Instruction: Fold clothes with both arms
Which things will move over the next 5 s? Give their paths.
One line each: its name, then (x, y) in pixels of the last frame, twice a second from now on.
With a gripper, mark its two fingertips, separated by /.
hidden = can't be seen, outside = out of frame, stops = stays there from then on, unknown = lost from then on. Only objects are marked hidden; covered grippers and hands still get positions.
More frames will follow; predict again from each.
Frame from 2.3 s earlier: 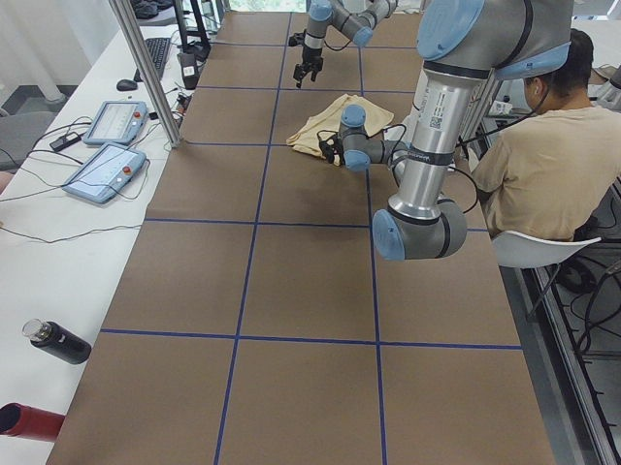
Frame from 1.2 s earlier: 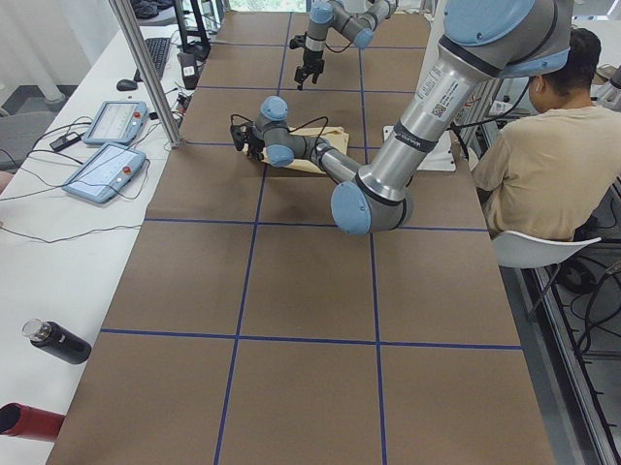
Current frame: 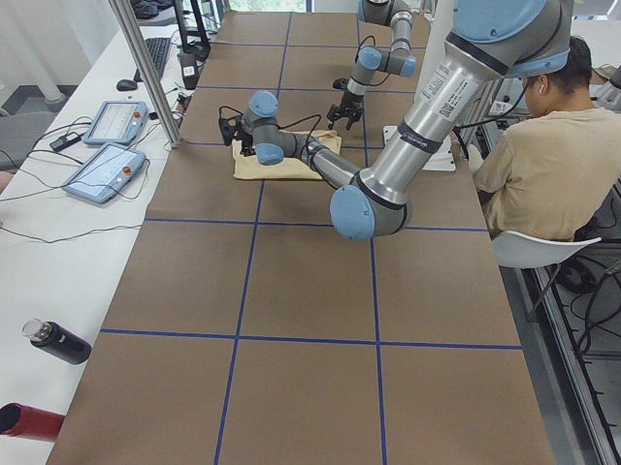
robot's left gripper: (242, 153)/(239, 141) (243, 153)/(239, 140) (244, 152)/(240, 139) (245, 151)/(241, 139) (246, 151)/(242, 138) (246, 150)/(242, 137) (246, 150)/(243, 137) (249, 149)/(245, 136) (257, 148)/(253, 135) (274, 144)/(269, 131) (275, 143)/(270, 130)
robot's right gripper: (330, 129)/(347, 130) (328, 136)/(345, 137) (327, 136)/(343, 137) (327, 136)/(343, 137) (327, 137)/(342, 138) (327, 137)/(339, 138) (327, 137)/(334, 138) (329, 137)/(329, 137) (332, 134)/(332, 134) (337, 133)/(338, 133) (332, 132)/(339, 133)

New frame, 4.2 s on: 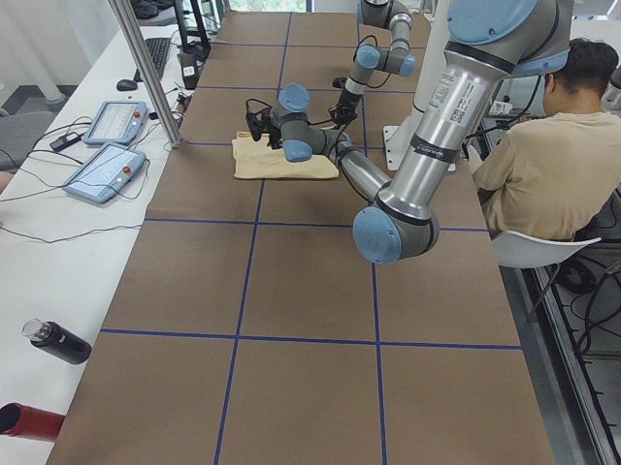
robot's left gripper: (268, 145)/(264, 132) (275, 143)/(270, 130) (275, 143)/(270, 130) (276, 143)/(271, 129) (278, 141)/(273, 127) (280, 140)/(274, 127) (298, 151)/(292, 139) (330, 165)/(322, 154) (349, 173)/(340, 164) stops

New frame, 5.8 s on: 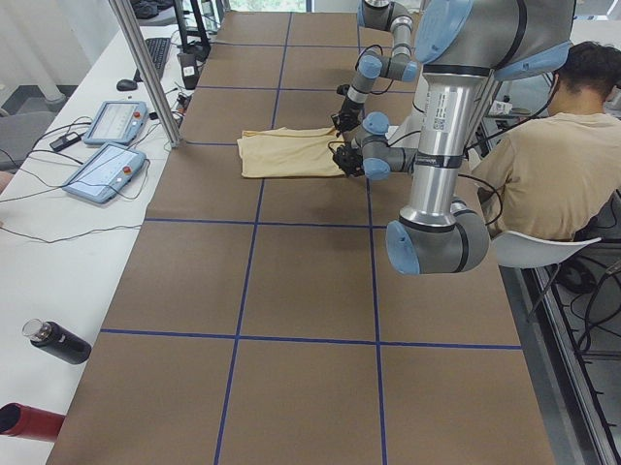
robot's left gripper: (347, 175)/(340, 168) (344, 166)/(343, 166) (347, 149)/(347, 148) (353, 124)/(352, 124) (317, 118)/(316, 117) (285, 134)/(285, 134) (267, 149)/(267, 149) (261, 160)/(260, 160) (255, 170)/(249, 159) (252, 173)/(247, 160) (255, 197)/(258, 174)
robot's right gripper: (338, 138)/(339, 138) (338, 138)/(338, 138) (344, 127)/(345, 127) (349, 104)/(350, 104) (323, 101)/(324, 101) (285, 117)/(285, 117) (268, 127)/(269, 127) (251, 131)/(264, 131) (232, 114)/(251, 112) (233, 99)/(249, 93) (243, 67)/(252, 59)

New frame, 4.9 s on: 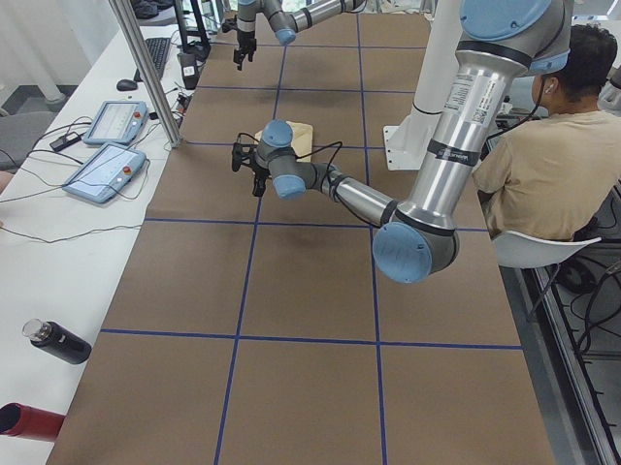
robot's left gripper: (255, 192)/(256, 171) (257, 233)/(270, 211) (266, 282)/(285, 257) (269, 303)/(290, 277) (269, 309)/(289, 283) (271, 320)/(290, 293) (274, 323)/(291, 295) (269, 315)/(281, 283) stops
robot's right gripper: (241, 72)/(251, 64) (258, 42)/(262, 34) (283, 29)/(282, 22) (294, 25)/(291, 19) (298, 24)/(295, 18) (301, 23)/(298, 16) (300, 16)/(299, 10) (297, 11)/(298, 5) (297, 10)/(297, 4) (301, 9)/(301, 3) (303, 9)/(303, 3)

